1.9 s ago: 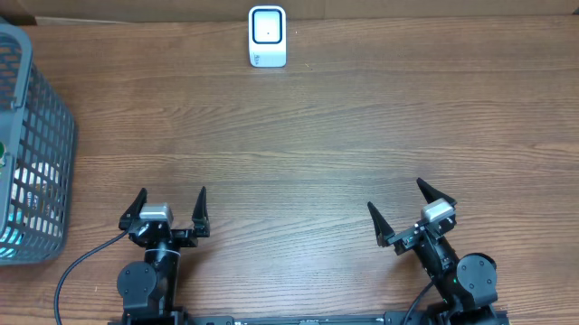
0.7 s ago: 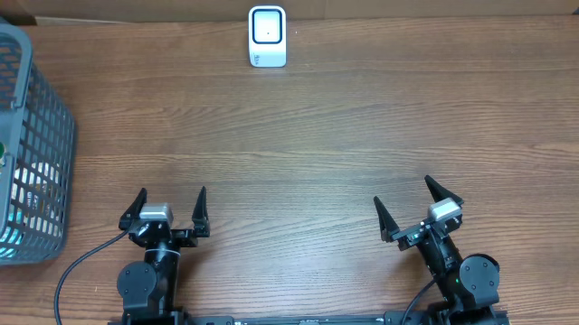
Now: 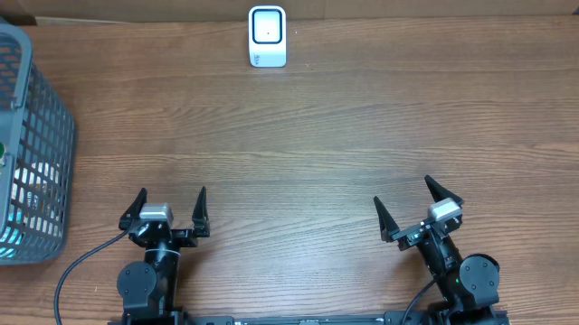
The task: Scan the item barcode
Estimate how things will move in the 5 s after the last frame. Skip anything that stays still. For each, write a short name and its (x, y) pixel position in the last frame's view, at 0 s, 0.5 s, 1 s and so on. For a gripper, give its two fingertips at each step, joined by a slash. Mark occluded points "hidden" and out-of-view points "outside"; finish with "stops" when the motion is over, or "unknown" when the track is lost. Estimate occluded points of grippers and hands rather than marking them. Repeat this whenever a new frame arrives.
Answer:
robot's left gripper: (146, 191)/(195, 190) (146, 191)/(195, 190) (146, 191)/(195, 190) (146, 191)/(195, 190) (144, 192)/(193, 189) (156, 187)/(205, 191) (147, 154)/(201, 163) (157, 104)/(207, 105) (114, 77)/(162, 59) outside outside

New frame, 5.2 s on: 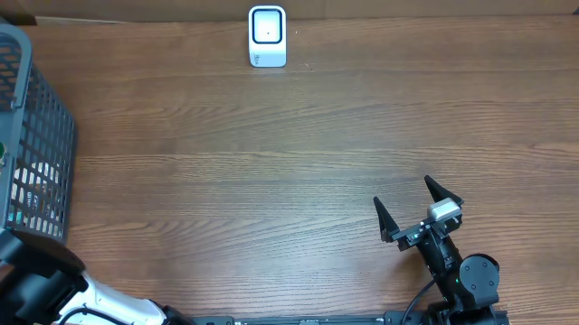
teal wipes packet: (9, 231) (9, 231) hidden hidden hidden hidden hidden (166, 103) (190, 116) (208, 127) (207, 130)
robot's left gripper: outside outside outside outside outside outside (29, 69)/(29, 69) (172, 91)/(173, 91) (208, 116)/(208, 116) (217, 123)/(217, 123) (216, 124)/(216, 124)

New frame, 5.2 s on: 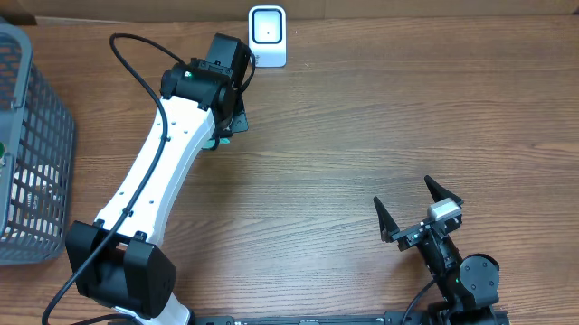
teal wipes packet: (207, 131) (205, 132) (217, 144) (253, 153) (267, 157) stops
robot's left gripper: (215, 128)/(215, 128) (207, 129)/(207, 129) (224, 141)/(224, 141) (260, 154)/(269, 155) (221, 107)/(268, 103) outside/(26, 89) outside outside (12, 216)/(28, 176) (21, 205)/(22, 204) (14, 203)/(15, 203)

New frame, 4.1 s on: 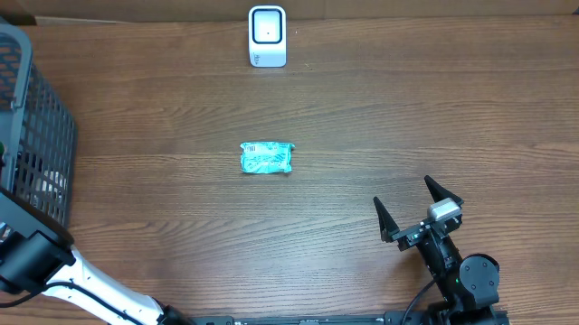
beige and brown snack pouch: (33, 199) hidden hidden (4, 137) (60, 144) (153, 156) (227, 165) stops
robot's left gripper: (20, 216)/(35, 179) (20, 205)/(20, 204) (1, 194)/(1, 194) outside (103, 111)/(103, 110) (220, 149)/(221, 149) (230, 166)/(255, 163) (192, 89)/(229, 79) outside outside outside/(9, 186)

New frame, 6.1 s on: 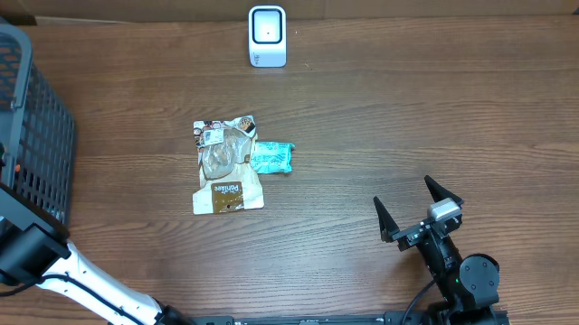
small teal tissue pack: hidden hidden (21, 127) (176, 133) (223, 158) stops
robot's left gripper: (42, 218)/(42, 217) outside (9, 115)/(10, 114) (173, 132)/(176, 132) (209, 161)/(232, 156) (166, 116)/(199, 106) outside outside outside outside/(19, 177) (19, 192)/(21, 188)

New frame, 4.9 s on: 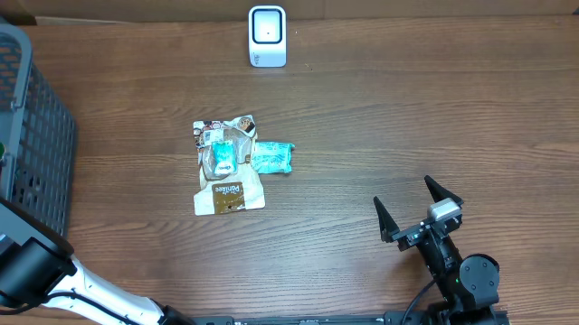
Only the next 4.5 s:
small orange tissue pack: hidden hidden hidden (130, 86) (225, 122) (247, 141) (259, 153) stops
robot's left gripper: (15, 194)/(22, 185) outside outside (144, 93)/(147, 92) (233, 129)/(235, 128) (242, 143)/(251, 142) (236, 145)/(257, 144) (154, 74)/(186, 64) outside outside

